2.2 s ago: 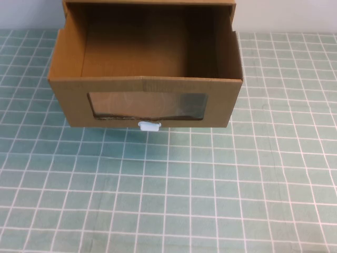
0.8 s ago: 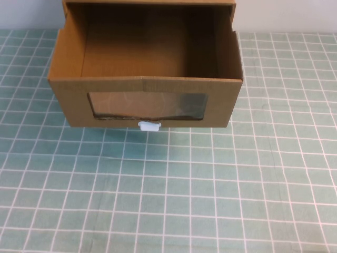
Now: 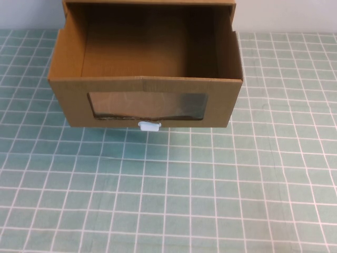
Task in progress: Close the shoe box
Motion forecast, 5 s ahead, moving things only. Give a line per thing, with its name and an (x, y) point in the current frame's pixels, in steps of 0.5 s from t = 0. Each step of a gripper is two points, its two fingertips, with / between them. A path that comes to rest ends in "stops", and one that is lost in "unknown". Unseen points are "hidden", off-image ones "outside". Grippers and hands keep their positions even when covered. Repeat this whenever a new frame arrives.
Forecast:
brown cardboard shoe box drawer: (145, 66) (145, 66) (145, 66) (145, 66) (145, 66) (145, 66) (145, 66) (145, 67) (146, 65) (147, 54) (147, 46)
left gripper: outside outside outside outside outside outside outside (133, 1)/(131, 0) (138, 1)/(136, 0) (140, 1)/(138, 0) (141, 1)/(139, 0)
right gripper: outside outside outside outside outside outside (271, 86)/(271, 77) (149, 138)/(150, 133) (147, 128)/(148, 124) (148, 106)/(150, 102) (155, 92)/(158, 89)

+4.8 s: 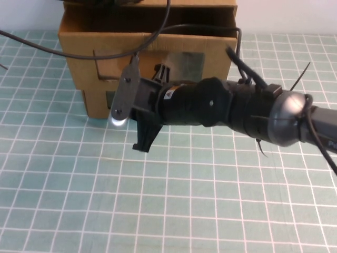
brown cardboard shoe box drawer: (147, 47) (147, 46) (147, 46) (148, 41) (149, 39) (149, 38) (148, 35) stops
left gripper: (142, 2)/(140, 0) (138, 1)/(136, 0) (139, 1)/(137, 0) (143, 2)/(141, 0) outside outside outside outside (15, 150)/(7, 144) outside outside
right gripper: (149, 92)/(151, 89) (164, 92)/(168, 89) (168, 92)/(172, 89) (161, 80)/(165, 78) (159, 72)/(162, 69) (157, 65)/(161, 62) (147, 19)/(150, 14) outside outside outside outside

